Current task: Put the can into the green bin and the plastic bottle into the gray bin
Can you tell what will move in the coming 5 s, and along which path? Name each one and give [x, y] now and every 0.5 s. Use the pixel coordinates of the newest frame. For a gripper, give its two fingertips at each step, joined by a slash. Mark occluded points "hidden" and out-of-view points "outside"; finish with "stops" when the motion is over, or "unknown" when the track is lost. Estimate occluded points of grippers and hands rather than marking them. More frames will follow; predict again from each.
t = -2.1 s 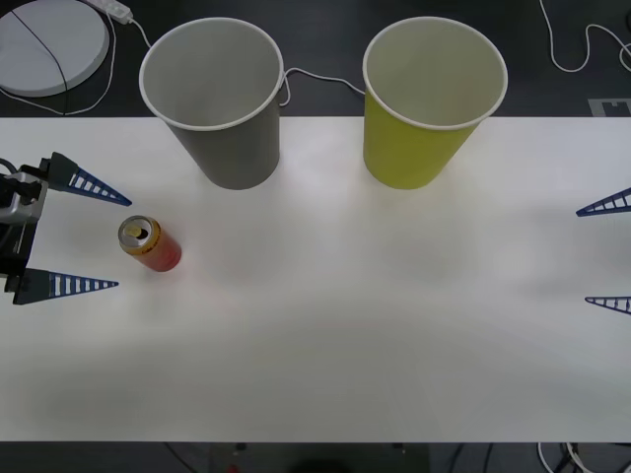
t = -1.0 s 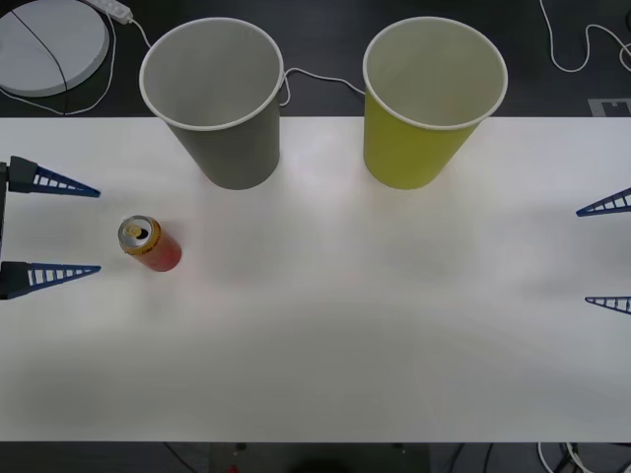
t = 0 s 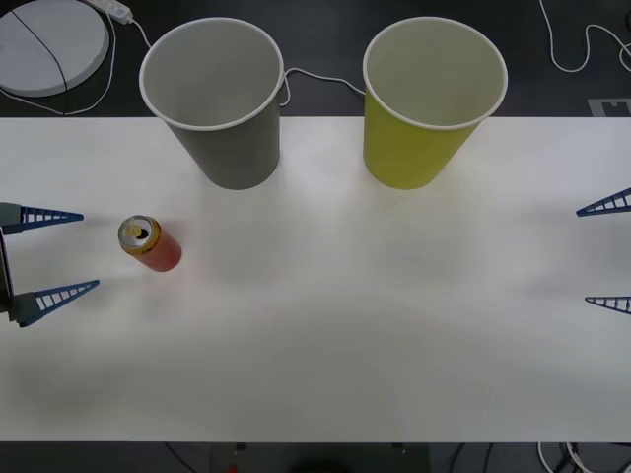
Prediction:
red and gold soda can: [150, 243] [150, 243] [150, 243] [150, 243] [150, 243] [150, 244] [152, 245] [150, 241] [131, 238] [105, 234] [97, 214]
robot's left gripper: [98, 282]/[84, 222] [112, 283]/[92, 227] [130, 283]/[106, 231] [153, 276]/[127, 227] [172, 270]/[144, 223] [186, 264]/[157, 219] [178, 250]/[167, 233] [176, 245]/[169, 234] [156, 244]/[151, 232] [130, 244]/[126, 230] [120, 227]/[115, 212]

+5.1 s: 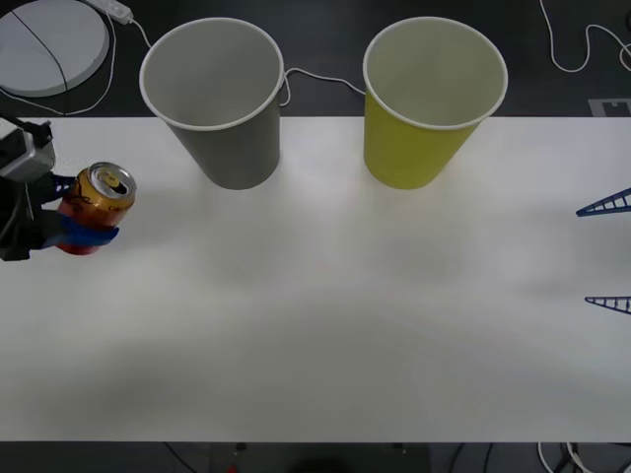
red and gold soda can: [95, 208] [104, 176] [156, 133] [228, 75] [323, 23] [390, 4] [436, 1] [440, 52] [422, 117] stops
robot's left gripper: [118, 223]/[114, 208] [127, 199]/[125, 182] [173, 162]/[169, 145] [245, 105]/[239, 89] [336, 41]/[327, 26] [428, 9]/outside [469, 8]/outside [472, 9]/outside [492, 24]/outside [428, 6]/outside [338, 12]/outside

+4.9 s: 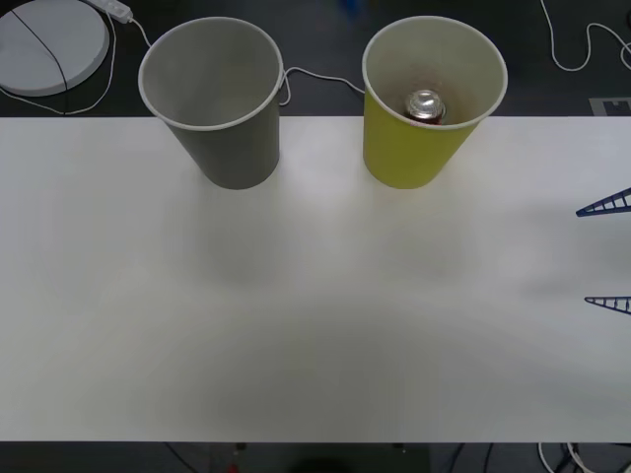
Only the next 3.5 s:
robot's left gripper: [351, 11]/outside [258, 39]/outside [184, 119]/[176, 47] [136, 193]/[140, 115] [109, 244]/[126, 165] [92, 273]/[114, 197] [90, 280]/[109, 206] unknown

